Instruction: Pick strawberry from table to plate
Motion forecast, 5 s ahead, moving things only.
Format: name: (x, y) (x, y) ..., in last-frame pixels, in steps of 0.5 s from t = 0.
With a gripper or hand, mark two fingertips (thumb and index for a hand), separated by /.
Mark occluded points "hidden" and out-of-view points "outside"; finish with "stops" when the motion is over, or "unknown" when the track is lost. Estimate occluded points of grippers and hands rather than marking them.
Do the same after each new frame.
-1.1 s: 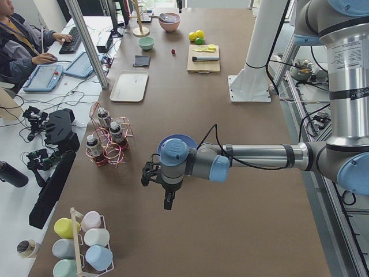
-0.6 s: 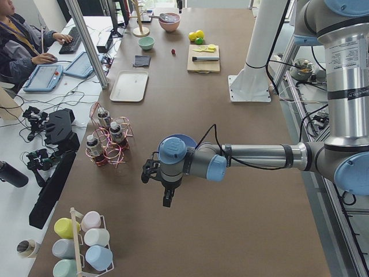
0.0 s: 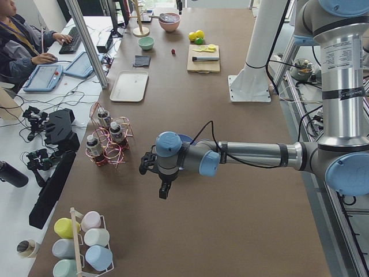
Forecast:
blue plate: (178, 151) (178, 151) (178, 151) (177, 150) (177, 148) (177, 147) (176, 129) (175, 104) (180, 94) (185, 90) (186, 90)
left gripper: (163, 199)/(164, 195) (166, 191)/(167, 187) (169, 183)/(169, 179) (170, 179)/(171, 175) (171, 175)/(171, 171) (171, 172)/(172, 168) (173, 149)/(173, 145) (175, 119)/(175, 116) (185, 107)/(185, 105) (190, 103)/(190, 100) (192, 102)/(192, 99)
right gripper: (180, 15)/(180, 13) (179, 18)/(179, 16) (178, 21)/(178, 19) (178, 23)/(178, 21) (177, 24)/(177, 22) (177, 25)/(177, 23) (176, 33)/(176, 31) (175, 45)/(175, 42) (175, 51)/(175, 49) (175, 55)/(175, 52) (173, 56)/(173, 53)
hand on the right: (63, 42)/(70, 42) (63, 42)/(70, 41) (63, 42)/(70, 41) (65, 39)/(72, 38) (68, 36)/(74, 34) (71, 32)/(76, 31) stops

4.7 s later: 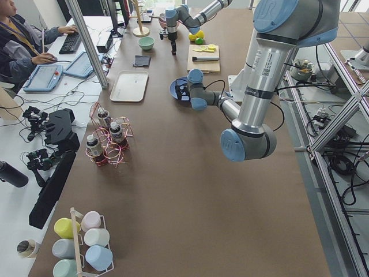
red strawberry: hidden hidden (169, 55) (175, 65) (182, 77) (191, 86) (189, 91) stops
left gripper: (192, 102)/(192, 99) (192, 103)/(192, 100) (191, 103)/(191, 100) (183, 114)/(183, 111) (172, 128)/(173, 125) (171, 137)/(171, 134) (171, 138)/(172, 135) (169, 138)/(170, 136) (167, 155)/(167, 152) (164, 176)/(165, 172) (162, 197)/(163, 193)
right gripper: (174, 55)/(174, 53) (172, 56)/(172, 54) (170, 56)/(170, 54) (175, 66)/(175, 64) (182, 78)/(182, 77) (191, 88)/(191, 86) (189, 91)/(189, 89) (181, 83)/(182, 80) (179, 61)/(179, 59) (177, 36)/(178, 35) (176, 12)/(176, 10)
hand on the right: (72, 32)/(77, 31) (68, 35)/(74, 33) (64, 37)/(71, 36) (63, 39)/(70, 37) (63, 39)/(70, 36) (72, 32)/(77, 29) stops

